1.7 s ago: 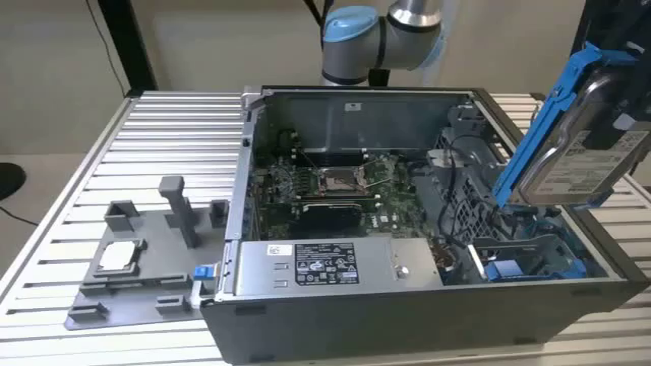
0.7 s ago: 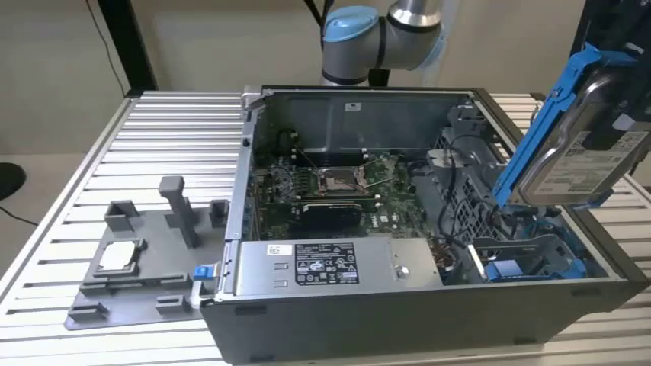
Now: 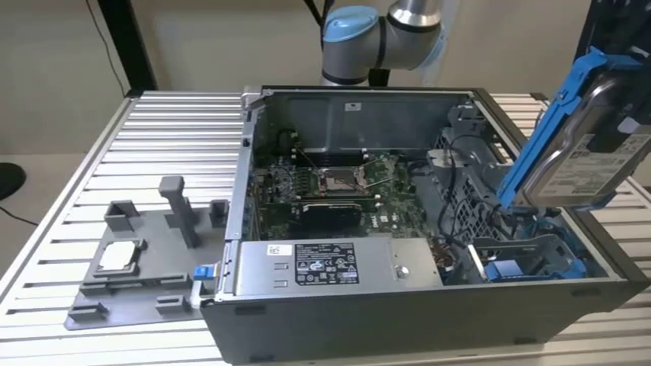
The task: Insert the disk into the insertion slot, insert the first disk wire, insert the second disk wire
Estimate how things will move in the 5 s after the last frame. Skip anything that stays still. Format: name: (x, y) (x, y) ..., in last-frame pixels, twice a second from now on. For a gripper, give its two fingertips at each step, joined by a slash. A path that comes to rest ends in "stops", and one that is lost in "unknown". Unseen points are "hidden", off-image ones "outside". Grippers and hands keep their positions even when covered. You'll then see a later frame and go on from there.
hard disk in blue caddy: (592, 136) (590, 143) (587, 153) (582, 161) (578, 170) (573, 179) (566, 185) (559, 190) (557, 194) (556, 198) (554, 201)
gripper: (586, 138)/(586, 138) (586, 144)/(586, 144) (582, 152)/(582, 152) (581, 163)/(581, 163) (578, 170)/(578, 170) (574, 179)/(574, 179) (564, 183)/(564, 183) (558, 187)/(558, 187) (556, 192)/(556, 192) (555, 197)/(555, 197) (554, 200)/(554, 200)

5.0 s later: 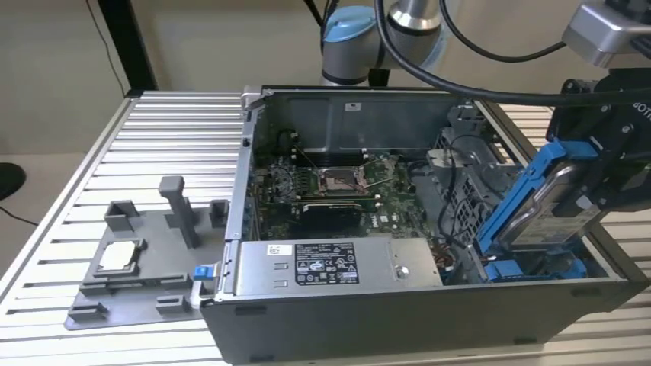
hard disk in blue caddy: (554, 201) (554, 203) (553, 204) (552, 206) (550, 210) (547, 213) (540, 223) (530, 236) (520, 250) (511, 263) (507, 268)
gripper: (554, 200)/(554, 200) (555, 201)/(555, 201) (554, 203)/(554, 203) (552, 206)/(552, 206) (550, 209)/(550, 209) (546, 213)/(546, 213) (545, 215)/(545, 215) (532, 176)/(577, 244) (531, 176)/(576, 244) (531, 177)/(573, 244) (524, 174)/(563, 239)

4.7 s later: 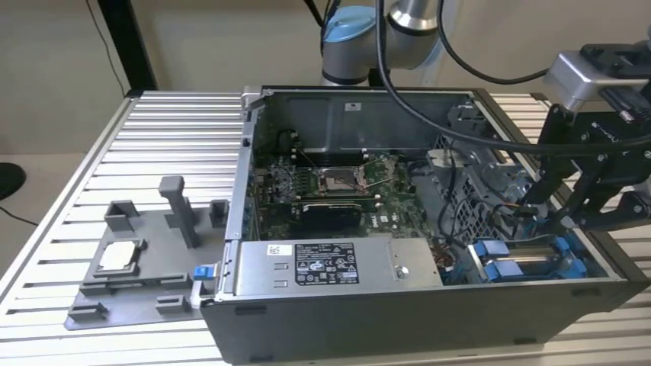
gripper: (529, 177)/(570, 243) (521, 172)/(559, 236) (520, 169)/(555, 233) (522, 167)/(553, 231) (524, 170)/(553, 233) (525, 172)/(550, 235) (525, 173)/(550, 236) (525, 175)/(550, 239) (522, 176)/(547, 240) (521, 177)/(546, 241) (526, 213)/(526, 213)

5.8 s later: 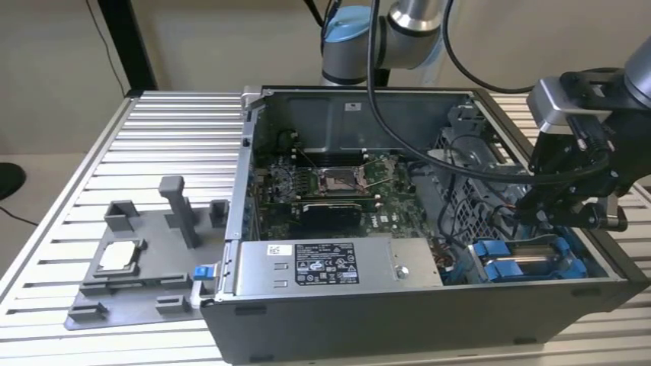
gripper: (526, 213)/(526, 213) (528, 210)/(528, 210) (530, 207)/(530, 207) (530, 207)/(530, 207) (525, 171)/(551, 235) (524, 174)/(549, 238) (521, 178)/(545, 242) (525, 213)/(525, 213) stops

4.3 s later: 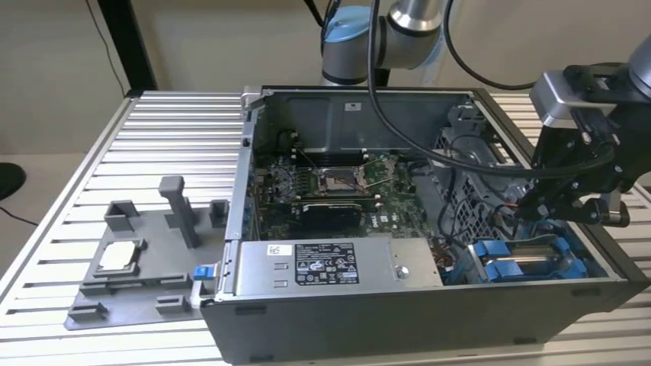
multicolored disk wire with black connector: (512, 213) (514, 218) (516, 222) (518, 226) stops
gripper: (528, 210)/(528, 210) (528, 213)/(528, 213) (532, 221)/(532, 221) (541, 232)/(541, 232) stops

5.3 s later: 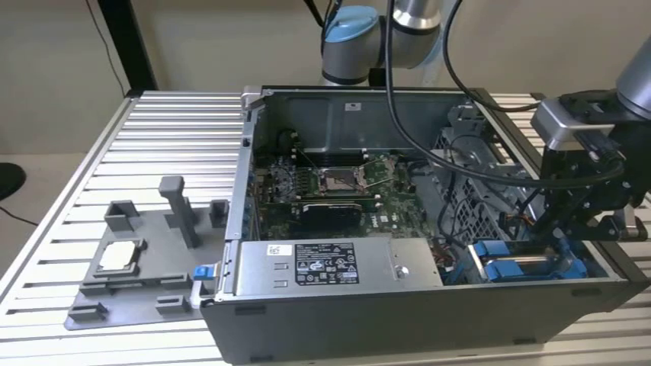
gripper: (543, 235)/(543, 235) (543, 236)/(543, 236) (542, 236)/(542, 236) (542, 237)/(542, 237) (542, 236)/(542, 236) (541, 235)/(541, 235) (539, 238)/(539, 238) (538, 239)/(538, 239) (538, 239)/(538, 239) (529, 201)/(567, 261) (533, 195)/(572, 255)

